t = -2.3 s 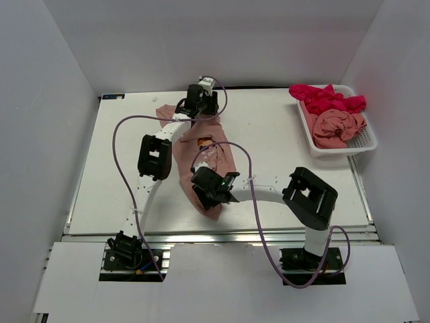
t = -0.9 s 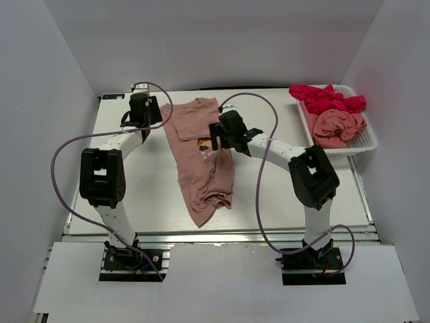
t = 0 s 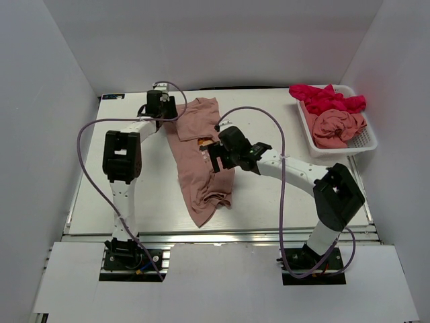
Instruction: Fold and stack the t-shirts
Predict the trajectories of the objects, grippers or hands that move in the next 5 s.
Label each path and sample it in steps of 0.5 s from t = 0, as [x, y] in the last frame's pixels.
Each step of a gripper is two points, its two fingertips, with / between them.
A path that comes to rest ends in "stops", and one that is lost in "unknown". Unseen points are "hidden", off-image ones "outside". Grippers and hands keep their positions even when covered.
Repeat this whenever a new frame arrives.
dusty pink printed t-shirt: [202, 156] [206, 158] [217, 163] [220, 163] [220, 163] [220, 163] [220, 163] [220, 162] [218, 160] [213, 157] [212, 156]
robot's left gripper: [167, 115]/[177, 114] [180, 108]/[191, 108] [215, 108]/[226, 110] [192, 95]/[205, 96] [176, 103]/[190, 103] [194, 125]/[205, 126] [207, 108]/[219, 113] [212, 111]/[223, 116] [203, 105]/[215, 110] [187, 101]/[200, 105] [174, 109]/[188, 109]
robot's right gripper: [214, 165]/[232, 158] [212, 160]/[231, 152] [213, 163]/[231, 155] [208, 175]/[227, 166] [222, 207]/[241, 198] [232, 238]/[249, 229] [223, 238]/[240, 228] [216, 220]/[234, 210] [215, 210]/[235, 200] stops

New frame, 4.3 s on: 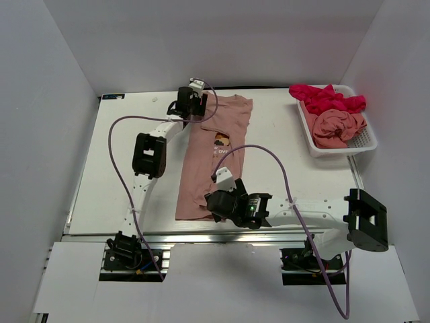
robot's left gripper: [191, 103]/[203, 107] [183, 102]/[197, 104] [158, 116]/[174, 115] [172, 129]/[187, 130] [176, 138]/[191, 141] [172, 138]/[188, 140] stops
robot's right gripper: [216, 208]/[235, 198] [215, 210]/[234, 200] [231, 217]/[247, 210] [237, 206]/[257, 202] [231, 192]/[249, 188] [224, 198]/[238, 193] [209, 208]/[223, 200] [211, 207]/[220, 202] [215, 212]/[224, 207] [213, 217]/[222, 212] [218, 215]/[218, 215]

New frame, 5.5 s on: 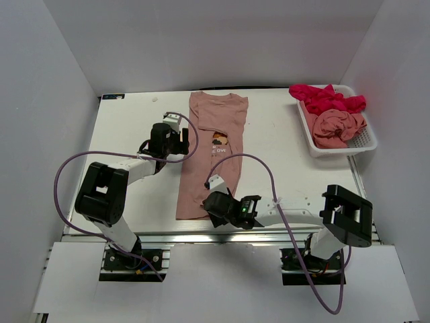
robot's right gripper: [212, 217]/[224, 210] [213, 215]/[224, 209] [214, 214]/[220, 210] [216, 212]/[216, 212] [214, 211]/[223, 206] [213, 212]/[225, 205] [216, 212]/[220, 210] [219, 211]/[219, 211] [216, 202]/[216, 202] [204, 199]/[204, 199] [192, 195]/[197, 191]

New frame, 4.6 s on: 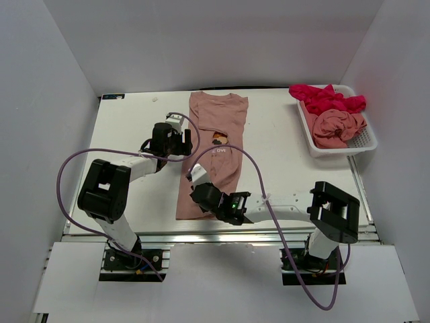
robot's left gripper: [177, 143]/[192, 145] [177, 143]/[193, 146] [178, 140]/[193, 142] [181, 145]/[196, 147] [179, 146]/[194, 149] [180, 146]/[195, 149] [180, 150]/[194, 153] stops
robot's right gripper: [199, 195]/[199, 195] [188, 199]/[200, 189] [207, 198]/[225, 188] [222, 208]/[239, 200] [220, 214]/[236, 206] [216, 227]/[232, 218] [212, 219]/[229, 211] [216, 219]/[232, 211] [217, 217]/[234, 209] stops

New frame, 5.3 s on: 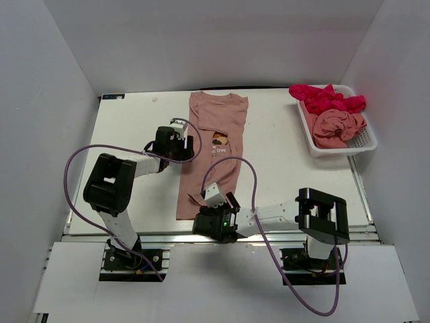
robot's right gripper: [218, 214]/[235, 206] [220, 212]/[236, 204] [222, 212]/[238, 204] [218, 214]/[234, 206] [223, 212]/[236, 205] [220, 211]/[236, 203] [217, 210]/[230, 204] [203, 207]/[216, 199] [192, 201]/[205, 192] [192, 199]/[205, 190] [184, 206]/[197, 195]

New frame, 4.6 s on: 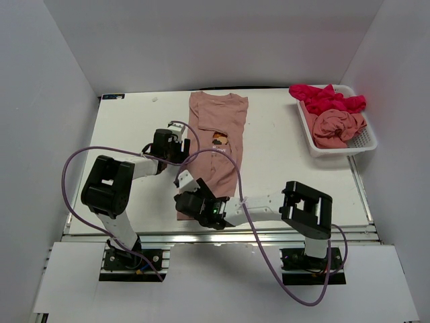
robot's left gripper: [174, 153]/[189, 156] [173, 153]/[189, 156] [173, 153]/[189, 156] [174, 155]/[189, 158] [172, 155]/[188, 158] [169, 147]/[184, 150] [165, 142]/[181, 145] [166, 142]/[182, 145] [167, 143]/[183, 145] [167, 144]/[182, 147] [156, 143]/[172, 143]
robot's right gripper: [189, 201]/[202, 192] [185, 206]/[198, 195] [186, 204]/[198, 195] [194, 196]/[194, 196] [201, 190]/[201, 190] [194, 200]/[205, 191] [187, 206]/[197, 197] [188, 207]/[194, 202] [193, 199]/[193, 199] [205, 188]/[208, 186] [191, 201]/[202, 191]

